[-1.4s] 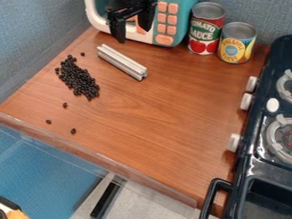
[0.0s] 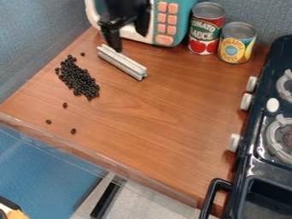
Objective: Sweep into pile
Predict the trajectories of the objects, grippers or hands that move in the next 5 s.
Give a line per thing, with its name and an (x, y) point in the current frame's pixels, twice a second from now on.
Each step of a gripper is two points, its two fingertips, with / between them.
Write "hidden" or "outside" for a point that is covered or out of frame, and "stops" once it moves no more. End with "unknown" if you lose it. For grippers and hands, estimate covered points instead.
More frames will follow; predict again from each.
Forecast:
silver aluminum bar: (122, 62) (122, 62) (122, 62) (122, 62) (122, 62) (122, 62) (122, 58) (122, 47) (121, 37) (112, 52) (108, 53)
black robot gripper: (117, 51)/(143, 36) (124, 56)/(148, 40) (130, 60)/(153, 44) (132, 67)/(155, 52) (130, 75)/(153, 62) (128, 81)/(148, 70) (134, 75)/(144, 67) (136, 61)/(143, 53) (138, 47)/(141, 39) (129, 66)/(133, 58) (125, 66)/(129, 59)

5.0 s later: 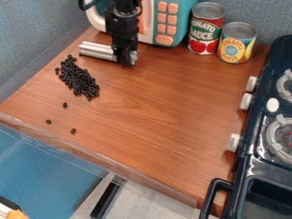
silver aluminum bar: (108, 53) (102, 52) (96, 51) (90, 54) (89, 59) (88, 65) (88, 67) (88, 63) (90, 43) (81, 47) (78, 52)
pile of black beans: (78, 79) (78, 79) (78, 79) (78, 79) (77, 80) (76, 83) (76, 84) stops
black robot gripper: (125, 66)/(129, 59) (120, 65)/(123, 57) (114, 64)/(118, 56) (110, 67)/(112, 59) (111, 70)/(112, 62) (111, 75)/(112, 66) (110, 77)/(111, 68) (110, 74)/(110, 65) (113, 51)/(113, 43) (103, 55)/(103, 46) (101, 59)/(100, 51)

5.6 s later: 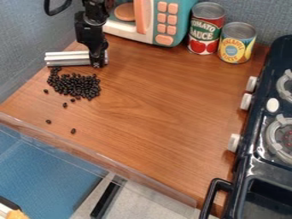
silver aluminum bar: (76, 59) (76, 63) (78, 69) (80, 57) (81, 45) (75, 50) (64, 67) (52, 84) (44, 98) (40, 107) (45, 105)
black robot gripper: (98, 67)/(97, 59) (100, 71)/(99, 62) (104, 75)/(102, 66) (105, 65)/(103, 56) (105, 55)/(105, 46) (99, 62)/(100, 53) (88, 81)/(90, 72) (77, 101)/(80, 90) (69, 116)/(73, 104) (64, 125)/(68, 113) (66, 123)/(73, 112)

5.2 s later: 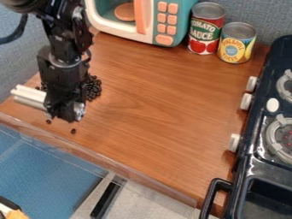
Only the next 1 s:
silver aluminum bar: (47, 102) (47, 84) (97, 63)
black robot gripper: (68, 122)/(75, 111) (65, 103)/(73, 92) (109, 85)/(121, 75)

